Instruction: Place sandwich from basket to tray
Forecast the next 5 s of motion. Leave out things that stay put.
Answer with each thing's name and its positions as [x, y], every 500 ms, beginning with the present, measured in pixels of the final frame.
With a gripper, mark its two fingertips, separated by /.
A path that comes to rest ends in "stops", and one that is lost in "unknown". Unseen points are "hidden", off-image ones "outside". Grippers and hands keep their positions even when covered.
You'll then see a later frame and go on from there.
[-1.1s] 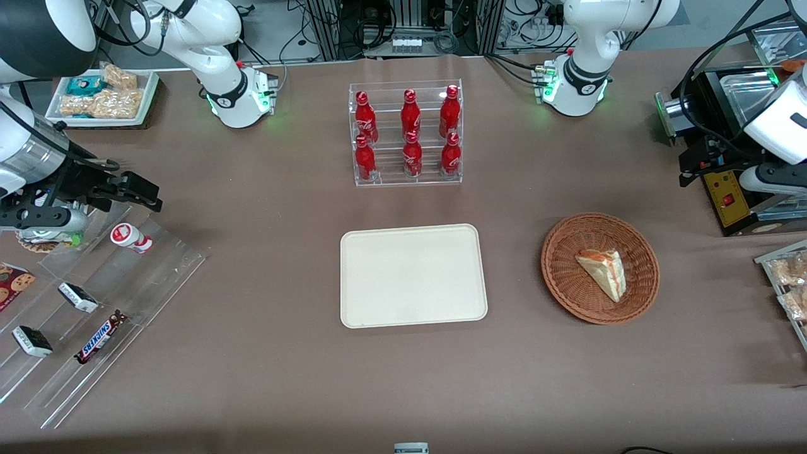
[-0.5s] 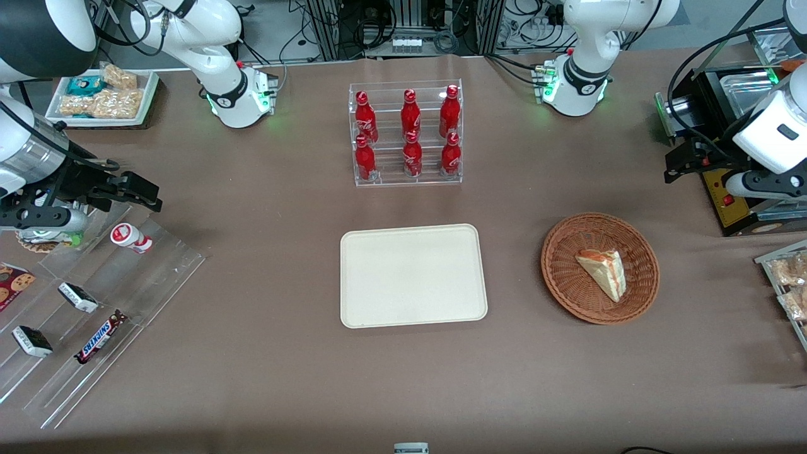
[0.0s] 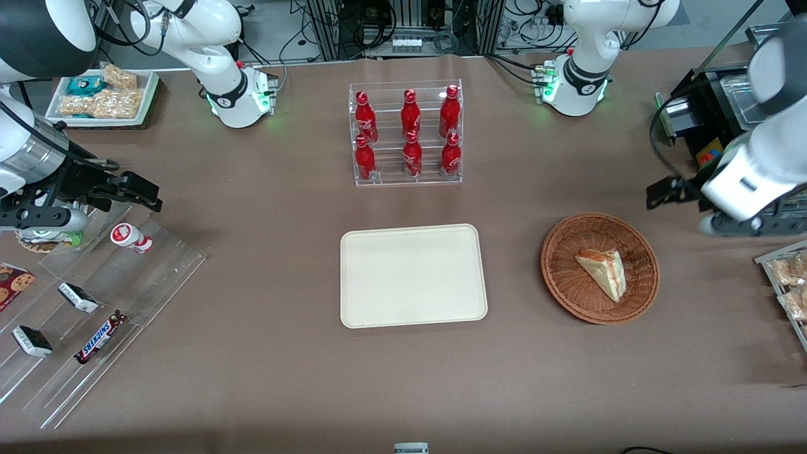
triangular sandwich: [604, 272] [604, 272] [604, 272] [603, 273] [597, 276] [535, 279] [450, 280] [413, 281] stops
gripper: [650, 206]/[698, 207] [615, 246]/[655, 244] [609, 264]/[637, 245] [594, 275]/[615, 253] [602, 271]/[611, 263] [536, 271]/[541, 268] [431, 267]/[436, 266] [411, 265]/[417, 265] [398, 270]/[421, 267] [449, 258]/[491, 246] [551, 265]/[594, 254]

